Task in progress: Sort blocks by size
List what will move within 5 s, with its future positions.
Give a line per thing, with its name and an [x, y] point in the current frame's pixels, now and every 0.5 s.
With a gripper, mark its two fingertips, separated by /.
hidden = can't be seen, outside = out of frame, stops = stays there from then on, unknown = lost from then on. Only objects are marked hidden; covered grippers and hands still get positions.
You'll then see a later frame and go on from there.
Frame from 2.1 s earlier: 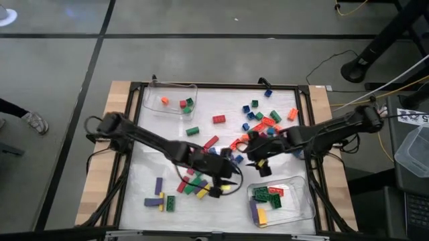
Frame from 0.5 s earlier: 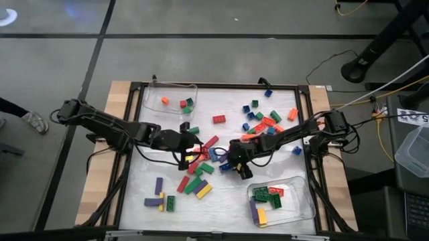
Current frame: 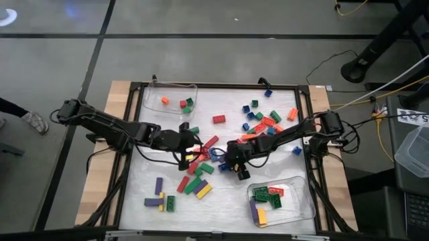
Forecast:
long blue studded brick: [227, 166] [231, 173] [248, 189] hidden hidden hidden hidden hidden hidden hidden hidden
robot's left gripper: [203, 144]/[203, 152] [196, 146]/[197, 153] [190, 152]/[191, 160] [172, 168]/[174, 175] [156, 186]/[158, 192] [146, 200]/[146, 208] [146, 199]/[146, 207] [147, 202]/[148, 210] [146, 203]/[147, 211] [151, 200]/[152, 207] [158, 198]/[159, 205]
robot's right gripper: [230, 170]/[228, 164] [236, 176]/[233, 169] [256, 188]/[253, 181] [271, 205]/[269, 196] [271, 207]/[270, 195] [270, 207]/[268, 195] [267, 210]/[265, 198] stops

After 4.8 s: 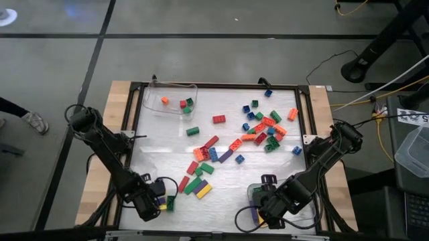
long purple block: [156, 201] [156, 201] hidden hidden hidden [199, 163] [208, 175] stops
robot's left gripper: [155, 197]/[156, 205] [160, 197]/[161, 204] [161, 197]/[162, 205] [164, 195]/[165, 199] [177, 158]/[178, 162] [202, 160]/[202, 164] [211, 177]/[209, 181] stops
robot's right gripper: [264, 211]/[262, 198] [264, 211]/[262, 198] [263, 210]/[262, 198] [246, 195]/[244, 183] [229, 187]/[226, 176] [232, 184]/[228, 173] [220, 179]/[215, 169] [215, 182]/[210, 174] [212, 179]/[208, 173] stops

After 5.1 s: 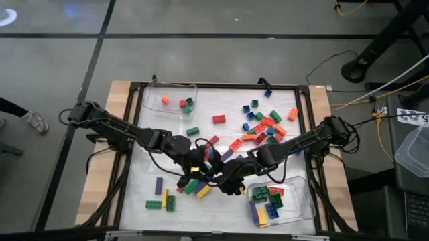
long purple block: [210, 175] [211, 175] [215, 176] [240, 188] hidden [257, 195] stops
robot's left gripper: [211, 176]/[209, 181] [211, 177]/[209, 181] [211, 176]/[207, 184] [208, 174]/[204, 183] [207, 171]/[203, 181] [202, 162]/[202, 171] [199, 165]/[199, 174] [199, 168]/[199, 173] [200, 145]/[200, 151] [177, 96]/[180, 101] [170, 89]/[174, 93]
robot's right gripper: [211, 180]/[207, 175] [209, 180]/[207, 178] [212, 180]/[210, 178] [242, 186]/[241, 183] [269, 201]/[269, 197] [268, 203]/[267, 195] [267, 203]/[266, 195] [255, 177]/[255, 170] [249, 157]/[251, 151] [241, 154]/[244, 149] [240, 159]/[246, 151]

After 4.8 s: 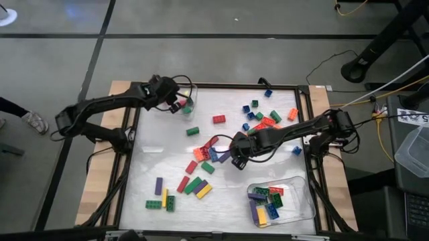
small blue brick: hidden hidden hidden hidden hidden [199, 139] [189, 119] [183, 113] stops
robot's left gripper: [171, 89]/[175, 93] [172, 88]/[175, 93] [171, 88]/[177, 95] [174, 91]/[179, 98] [171, 110]/[173, 118] [162, 138]/[163, 146] [160, 150]/[160, 159] [156, 156]/[160, 164] [154, 170]/[161, 175] [156, 180]/[164, 184] [157, 183]/[162, 185]
robot's right gripper: [240, 155]/[245, 148] [240, 160]/[247, 152] [238, 162]/[245, 154] [237, 164]/[244, 156] [235, 163]/[238, 159] [204, 149]/[207, 144] [187, 108]/[190, 104] [186, 106]/[190, 100] [184, 109]/[186, 102] [192, 113]/[193, 105] [208, 145]/[206, 136]

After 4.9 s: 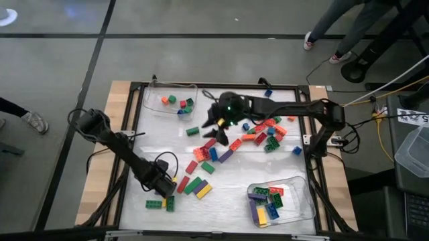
long purple block: [159, 186] hidden hidden [210, 198] [212, 199] [212, 199] [212, 199] hidden hidden hidden hidden
robot's left gripper: [156, 182]/[163, 186] [165, 181]/[168, 183] [198, 191]/[199, 193] [214, 197]/[213, 200] [215, 197]/[214, 201] [216, 196]/[215, 200] [217, 192]/[215, 201] [212, 196]/[209, 205] [204, 200]/[201, 208] [186, 206]/[187, 213] [165, 208]/[169, 211]
robot's right gripper: [203, 138]/[202, 129] [224, 173]/[222, 162] [227, 196]/[223, 186] [218, 201]/[213, 191] [218, 202]/[212, 192] [217, 199]/[215, 196] [219, 199]/[218, 197] [244, 199]/[242, 196] [271, 201]/[270, 197] [274, 202]/[272, 194] [274, 203]/[272, 194]

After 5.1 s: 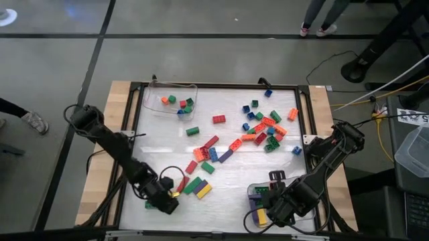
long green studded brick: [153, 204] hidden hidden hidden hidden hidden hidden hidden [196, 199] [212, 183] [211, 183]
robot's left gripper: [164, 209]/[168, 212] [158, 213]/[162, 216] [152, 203]/[155, 208] [151, 202]/[155, 208] [155, 197]/[157, 208] [156, 198]/[157, 209] [157, 201]/[159, 206] [171, 206]/[172, 210] [201, 191]/[204, 192] [214, 178]/[217, 177] [213, 178]/[217, 177]
robot's right gripper: [273, 203]/[272, 194] [273, 203]/[271, 194] [272, 204]/[271, 195] [272, 204]/[271, 195] [272, 204]/[271, 195] [271, 203]/[270, 194] [257, 207]/[254, 198] [248, 214]/[245, 205] [238, 222]/[233, 216] [226, 210]/[220, 205] [213, 202]/[207, 199]

